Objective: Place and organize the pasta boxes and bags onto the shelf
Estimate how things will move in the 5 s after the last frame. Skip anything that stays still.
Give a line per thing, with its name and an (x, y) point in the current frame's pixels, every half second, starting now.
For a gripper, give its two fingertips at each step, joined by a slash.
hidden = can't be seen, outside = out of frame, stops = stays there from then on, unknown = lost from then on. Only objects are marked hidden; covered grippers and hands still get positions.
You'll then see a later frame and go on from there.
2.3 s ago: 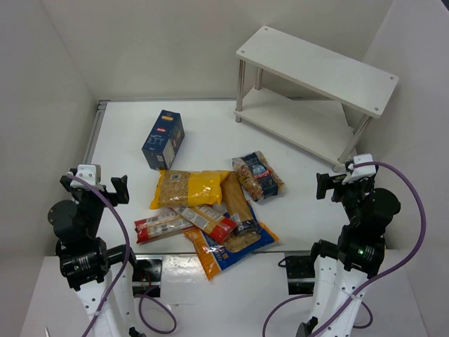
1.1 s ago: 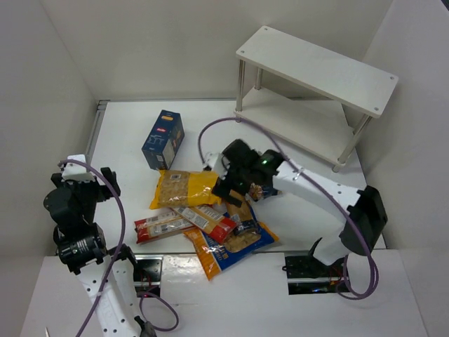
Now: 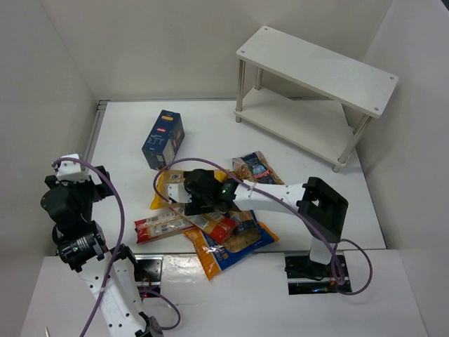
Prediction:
yellow pasta bag: (189, 188) (189, 184) (204, 163) (228, 136) (237, 115) (258, 91) (293, 68) (324, 57) (336, 58) (332, 65) (332, 73)
robot's right gripper: (202, 200)/(202, 176) (204, 200)/(202, 181) (216, 159)/(217, 156) (240, 134)/(241, 132) (253, 109)/(255, 107) (270, 86)/(273, 83) (314, 56)/(318, 55) (355, 50)/(358, 50) (353, 55)/(356, 55) (351, 61)/(353, 60) (351, 68)/(354, 67)

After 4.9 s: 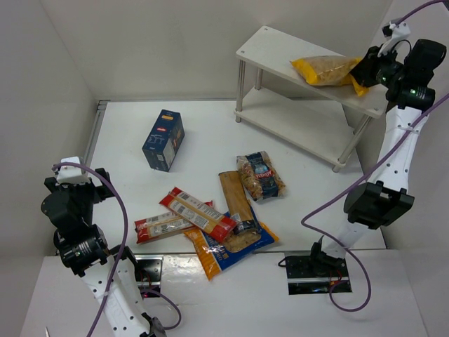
yellow pasta bag: (332, 72) (331, 76) (333, 75) (335, 73) (335, 71) (337, 67) (334, 68) (331, 70) (332, 69) (334, 66) (338, 66)
robot's right gripper: (350, 67)/(353, 66) (348, 74)/(351, 73) (350, 76)/(353, 75) (344, 76)/(361, 74) (342, 76)/(366, 74) (344, 70)/(369, 70) (333, 80)/(358, 78) (330, 90)/(352, 87) (342, 84)/(342, 84) (346, 80)/(346, 80) (352, 76)/(352, 76)

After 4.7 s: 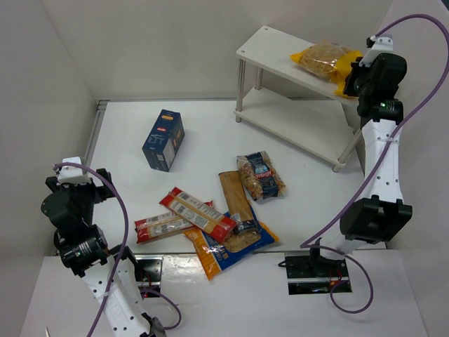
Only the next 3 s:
yellow pasta bag: (336, 65) (339, 66) (342, 67) (343, 68) stops
robot's left gripper: (77, 177)/(108, 171) (77, 176)/(108, 171) (77, 176)/(108, 171) (78, 176)/(109, 171) (78, 176)/(110, 171) (81, 175)/(111, 171) (99, 170)/(125, 169)
robot's right gripper: (349, 78)/(349, 78) (347, 75)/(356, 76) (336, 83)/(362, 83) (308, 115)/(333, 110) (275, 166)/(294, 157) (261, 184)/(278, 172) (260, 184)/(278, 172)

